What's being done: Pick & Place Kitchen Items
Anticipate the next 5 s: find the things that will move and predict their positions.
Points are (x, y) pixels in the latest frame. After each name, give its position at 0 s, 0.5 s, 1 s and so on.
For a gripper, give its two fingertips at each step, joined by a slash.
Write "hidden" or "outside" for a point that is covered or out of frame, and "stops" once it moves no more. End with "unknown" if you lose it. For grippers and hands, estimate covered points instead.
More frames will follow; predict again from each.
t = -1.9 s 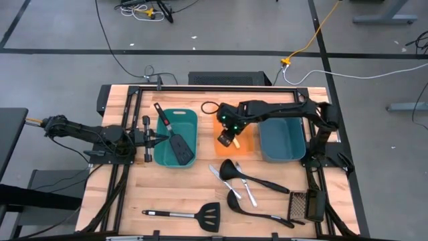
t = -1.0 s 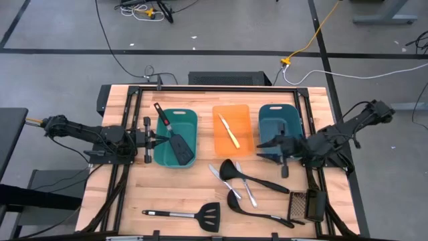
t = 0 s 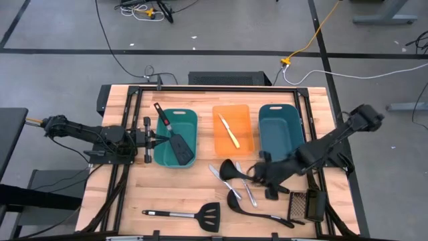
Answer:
black serving spoon: (257, 212) (257, 212) (257, 212) (257, 212) (258, 211) (257, 208) (253, 209) (241, 192) (238, 179) (252, 159) (269, 138)
robot's right gripper: (253, 185)/(252, 182) (255, 215)/(255, 207) (260, 221)/(261, 211) (263, 219)/(265, 209) (262, 220)/(263, 210) (262, 215)/(263, 213) (257, 216)/(257, 214) (242, 200)/(242, 198) (246, 181)/(245, 179) (248, 168)/(247, 166) (271, 143)/(271, 140)

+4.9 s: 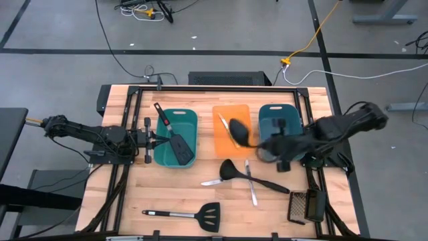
black serving spoon: (265, 141) (282, 127) (286, 114) (285, 105) (290, 102) (295, 104) (299, 109) (301, 114) (297, 116) (295, 116) (290, 117)
robot's right gripper: (265, 147)/(265, 144) (280, 135)/(280, 133) (284, 117)/(284, 115) (290, 110)/(289, 108) (296, 104)/(295, 102) (300, 104)/(299, 102) (305, 113)/(304, 111) (307, 114)/(306, 113) (302, 118)/(300, 116) (301, 117)/(299, 115) (294, 117)/(292, 115)

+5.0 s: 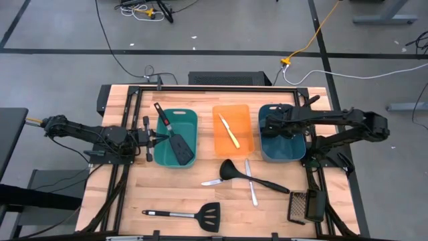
black serving spoon: (290, 117) (281, 122) (274, 127) (272, 130) stops
robot's left gripper: (169, 136)/(169, 137) (169, 136)/(169, 137) (169, 136)/(169, 137) (169, 136)/(169, 137) (169, 136)/(169, 137) (169, 136)/(169, 137) (169, 137)/(170, 138) (170, 137)/(170, 138) (178, 152)/(178, 152) (181, 185)/(181, 188) (181, 206)/(179, 218)
robot's right gripper: (294, 117)/(292, 115) (294, 119)/(292, 117) (298, 112)/(294, 109) (281, 99)/(281, 97) (300, 107)/(300, 107) (292, 116)/(292, 115) (281, 125)/(281, 125) (274, 127)/(274, 127) stops

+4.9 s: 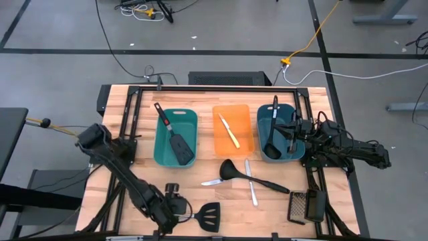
slotted turner with steel shaft: (186, 216) (186, 216) (186, 216) (186, 217) (188, 211) (178, 179) (163, 149) (151, 132) (152, 104) (163, 101) (160, 110)
robot's left gripper: (180, 205)/(178, 216) (179, 208)/(178, 221) (175, 206)/(174, 219) (176, 211)/(175, 215) (174, 210)/(173, 214) (174, 174)/(173, 179) (159, 146)/(158, 150) (153, 131)/(153, 134) (147, 98)/(149, 101) (152, 94)/(152, 96) (151, 102)/(150, 104)

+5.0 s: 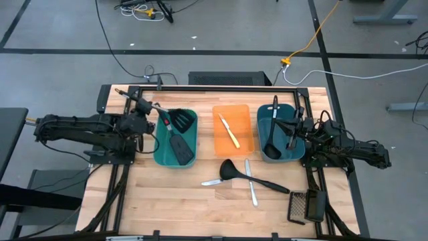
slotted turner with steel shaft: (160, 110) (166, 123) (171, 134) (173, 138) (175, 137) (175, 137) (175, 137) (175, 136) (175, 134) (175, 133) (176, 128)
robot's left gripper: (151, 102)/(150, 104) (158, 112)/(156, 114) (164, 124)/(162, 125) (168, 119)/(164, 121) (174, 121)/(174, 128) (176, 154)/(174, 163) (181, 166)/(179, 178) (182, 163)/(181, 174) (182, 167)/(181, 176) (184, 165)/(184, 165) (185, 151)/(185, 152)

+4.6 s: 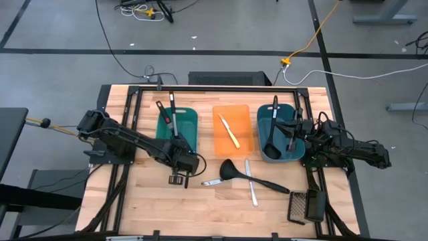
slotted turner with steel shaft: (175, 133) (176, 127) (177, 120) (178, 114) stops
black spatula with red band: (175, 135) (175, 129) (175, 124) (176, 118) stops
green plastic bin: (177, 137) (177, 132) (178, 126) (179, 120) stops
robot's left gripper: (184, 163)/(184, 164) (186, 150)/(186, 151) (188, 146)/(188, 146) (187, 144)/(187, 149) (184, 135)/(184, 141) (166, 129)/(166, 129) (166, 130)/(166, 130) stops
robot's right gripper: (274, 124)/(274, 123) (274, 124)/(274, 123) (274, 124)/(274, 123) (274, 124)/(274, 123) (274, 124)/(274, 123) (274, 124)/(274, 123) (274, 123)/(274, 123) (274, 124)/(274, 123) (274, 124)/(274, 123) (273, 122)/(273, 122) (245, 139)/(245, 139)

